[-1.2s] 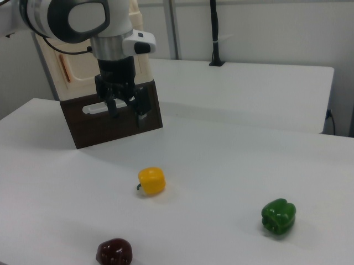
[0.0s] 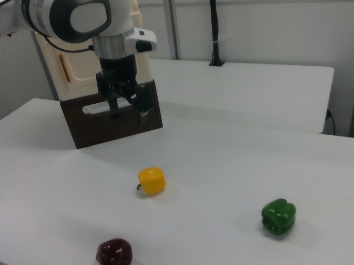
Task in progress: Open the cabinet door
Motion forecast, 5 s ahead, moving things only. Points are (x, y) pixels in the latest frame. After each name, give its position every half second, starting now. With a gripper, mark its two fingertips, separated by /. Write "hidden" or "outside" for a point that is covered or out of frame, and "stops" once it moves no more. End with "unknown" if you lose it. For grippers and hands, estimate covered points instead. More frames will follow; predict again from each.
cream cabinet door with orange handle: (100, 60) (100, 60) (100, 60) (100, 60) (100, 60) (100, 60) (100, 60) (100, 60) (100, 60) (101, 62) (107, 64)
gripper: (142, 123)/(117, 113) (146, 110)/(118, 99) (135, 87)/(109, 82) (109, 74)/(83, 71) (91, 66)/(65, 65) (77, 69)/(52, 69) (73, 68)/(59, 69) (68, 69)/(62, 69) (67, 69)/(63, 69) (67, 71)/(63, 71) (76, 81)/(73, 81)

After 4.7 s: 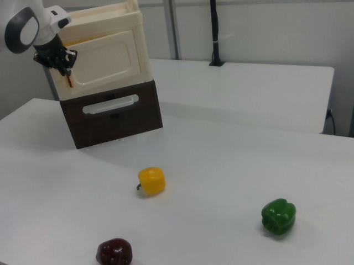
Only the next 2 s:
cream cabinet door with orange handle: (101, 62) (111, 65) (121, 67) (130, 68) (136, 68)
gripper: (69, 74)/(65, 74) (90, 87)/(80, 86) (130, 103)/(105, 98) (133, 113)/(108, 105) (141, 116)/(116, 110)

